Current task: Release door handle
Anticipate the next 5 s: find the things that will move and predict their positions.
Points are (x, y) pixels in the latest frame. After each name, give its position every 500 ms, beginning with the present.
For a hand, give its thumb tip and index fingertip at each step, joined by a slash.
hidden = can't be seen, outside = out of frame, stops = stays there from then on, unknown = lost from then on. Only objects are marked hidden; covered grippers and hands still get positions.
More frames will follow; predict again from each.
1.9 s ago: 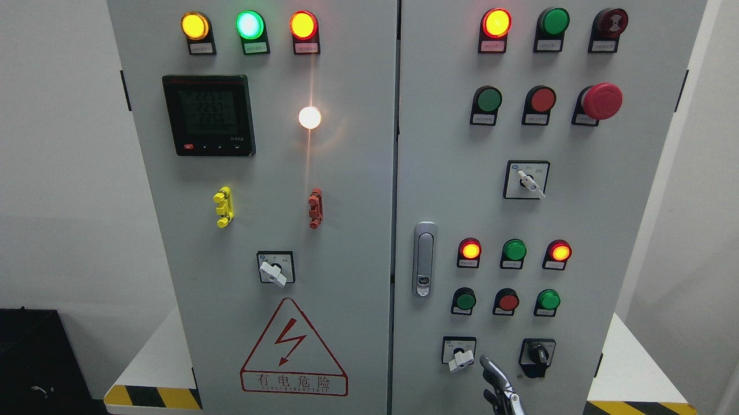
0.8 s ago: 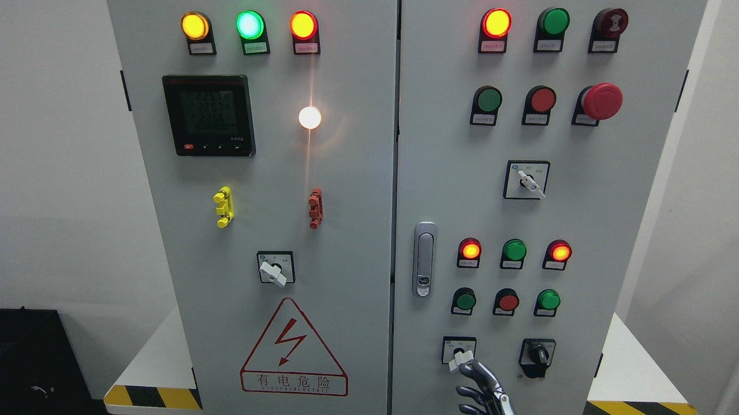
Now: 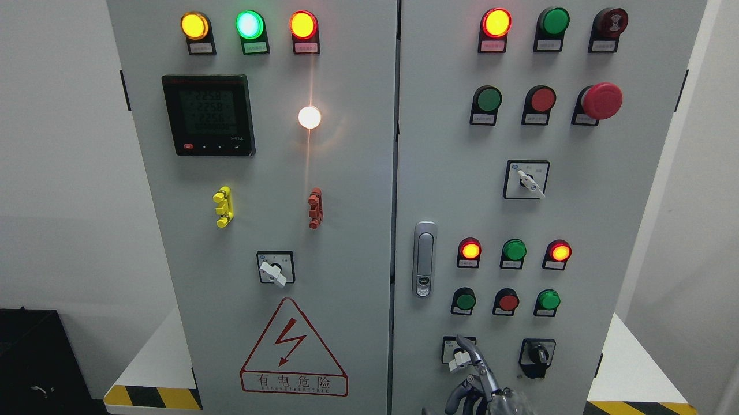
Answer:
five-fingered robot hand: (424, 410)/(458, 338) (426, 379)/(457, 309) (416, 368)/(446, 298) (408, 360)/(437, 292) (400, 355)/(429, 290) (393, 349)/(422, 287) (393, 347)/(421, 285) (394, 345)/(421, 283) (395, 343)/(422, 281) stops

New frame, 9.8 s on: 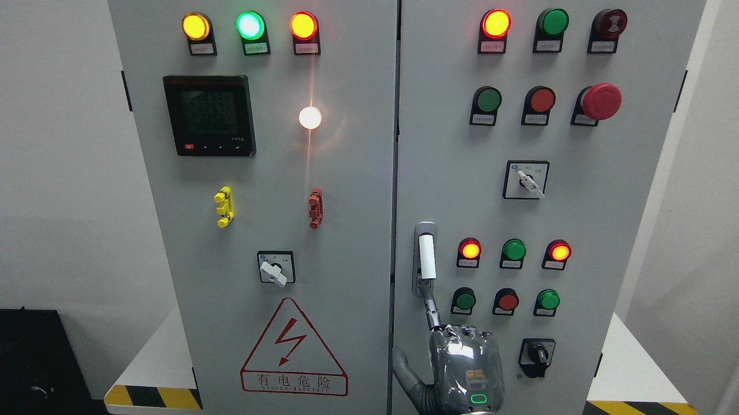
five-fingered robot hand: (396, 349)/(424, 287) (395, 351)/(422, 288) (395, 353)/(421, 288) (396, 351)/(422, 288) (399, 346)/(424, 290) (402, 342)/(425, 299) (406, 338)/(427, 308) (405, 332)/(432, 309) (403, 325)/(438, 307) (403, 313)/(443, 301) (405, 295)/(447, 290)

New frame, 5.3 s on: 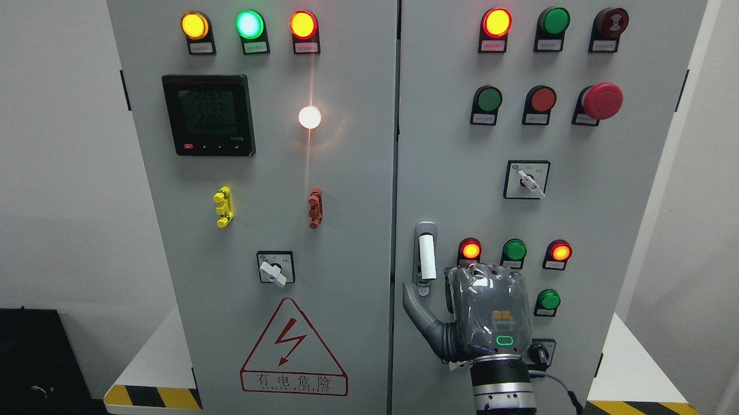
five-fingered robot hand: (406, 284)/(449, 282) (407, 276)/(449, 275) (408, 275)/(448, 272) (412, 273)/(450, 271) (414, 272)/(452, 271) (415, 272)/(454, 271) (416, 271)/(454, 270) stops

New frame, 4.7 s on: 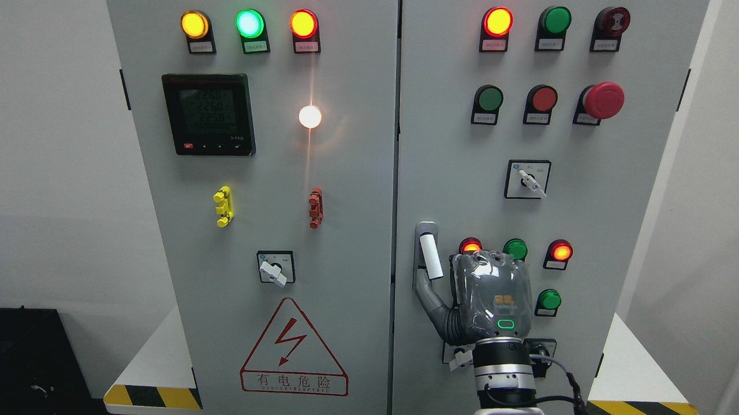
five-fingered robot hand: (419, 270)/(455, 270) (422, 270)/(457, 270) (424, 269)/(458, 269) (426, 269)/(460, 269) (429, 267)/(461, 267) (430, 268)/(462, 267) (431, 269)/(462, 267) (433, 268)/(464, 267) (437, 266)/(467, 265) (441, 264)/(470, 264) (444, 261)/(473, 262)

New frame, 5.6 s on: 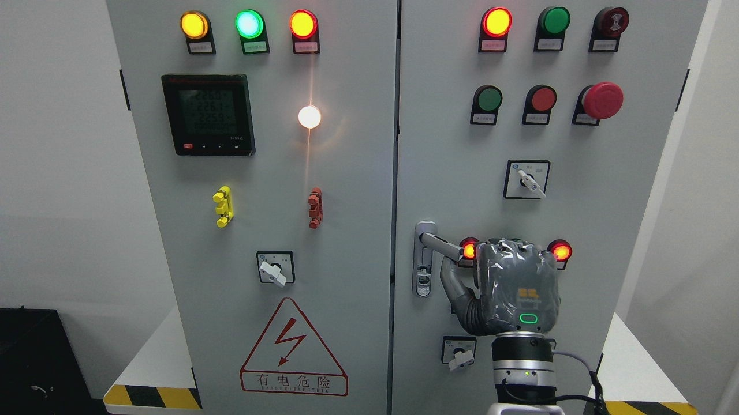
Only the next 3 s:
five-fingered robot hand: (447, 258)/(477, 259) (447, 257)/(478, 258) (448, 256)/(478, 258) (449, 278)/(479, 277) (453, 329)/(483, 318) (485, 346)/(507, 311) (514, 331)/(550, 258)

